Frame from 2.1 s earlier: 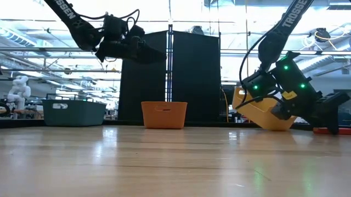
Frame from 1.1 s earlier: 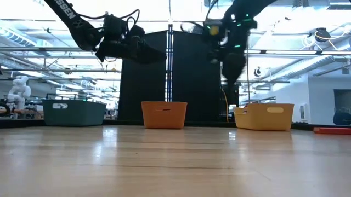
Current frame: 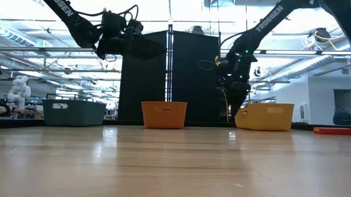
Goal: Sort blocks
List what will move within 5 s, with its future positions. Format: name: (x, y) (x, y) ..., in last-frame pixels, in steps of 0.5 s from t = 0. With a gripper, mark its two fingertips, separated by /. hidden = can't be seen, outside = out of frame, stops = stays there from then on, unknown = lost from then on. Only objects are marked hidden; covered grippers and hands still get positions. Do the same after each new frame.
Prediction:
yellow basket: (264, 117) (272, 117) (276, 117) stops
robot's right gripper: (232, 116)/(232, 116) (247, 124)/(247, 124) (233, 116)/(233, 116) (263, 100)/(263, 100) (294, 115)/(294, 115) (264, 117)/(264, 117) (258, 112)/(258, 112) (267, 117)/(267, 117) (274, 115)/(274, 115) (266, 98)/(266, 98) (294, 95)/(294, 95)

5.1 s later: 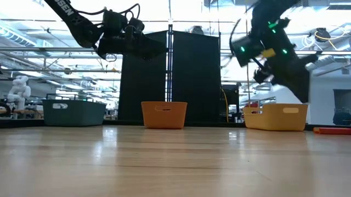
long red block: (335, 131) (335, 131) (335, 131) (339, 131) (341, 129) (329, 117) (297, 95) (218, 54) (203, 49) (189, 44) (180, 41)
robot's left gripper: (168, 50)/(165, 46) (168, 50)/(165, 46) (168, 50)/(165, 46) (168, 50)/(165, 46) (168, 50)/(165, 46) (168, 50)/(165, 46) (168, 50)/(165, 46) (174, 44)/(168, 40) (187, 37)/(184, 32) (187, 42)/(184, 38) (187, 41)/(185, 39)
robot's right gripper: (307, 102)/(306, 102) (326, 116)/(320, 115) (335, 128)/(322, 126) (336, 134)/(324, 133) (343, 131)/(335, 132) (329, 116)/(321, 116) (302, 101)/(296, 101) (206, 31)/(206, 34) (182, 29)/(183, 31) stops

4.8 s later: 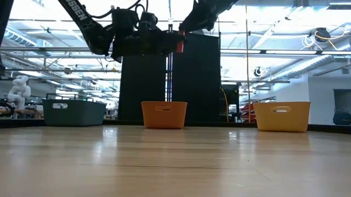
yellow basket: (282, 117) (282, 117) (282, 117) (282, 117) (282, 117) (282, 117) (282, 117) (282, 117) (279, 117) (276, 117) (274, 117)
long red block: (180, 41) (180, 48) (170, 78) hidden hidden hidden hidden hidden hidden hidden hidden
robot's left gripper: (187, 41)/(185, 38) (187, 42)/(186, 40) (171, 81)/(174, 80) (166, 91)/(171, 91) (167, 89)/(174, 88) stops
robot's right gripper: (180, 29)/(181, 31) (183, 30)/(186, 33) (200, 44)/(204, 46) (206, 49)/(211, 52) (241, 77)/(251, 76) (279, 106)/(280, 106) (277, 113)/(277, 113) (272, 120)/(272, 120) (258, 118)/(258, 118) (253, 116)/(253, 116) (243, 111)/(243, 111)

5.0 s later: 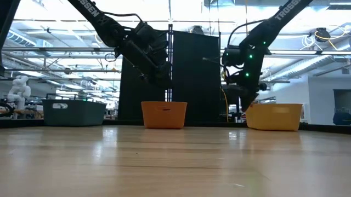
robot's left gripper: (168, 88)/(174, 88) (167, 89)/(173, 89) (167, 89)/(173, 88) (167, 76)/(173, 74) (157, 40)/(156, 31) (124, 49)/(121, 38) (113, 46)/(108, 34) (113, 55)/(110, 45) (110, 52)/(107, 42) (106, 71)/(107, 62) (106, 71)/(107, 62)
robot's right gripper: (243, 111)/(243, 111) (249, 117)/(249, 117) (254, 117)/(254, 117) (231, 84)/(231, 84) (220, 45)/(220, 45) (230, 48)/(230, 48) (259, 51)/(259, 51) (265, 76)/(265, 76) stops

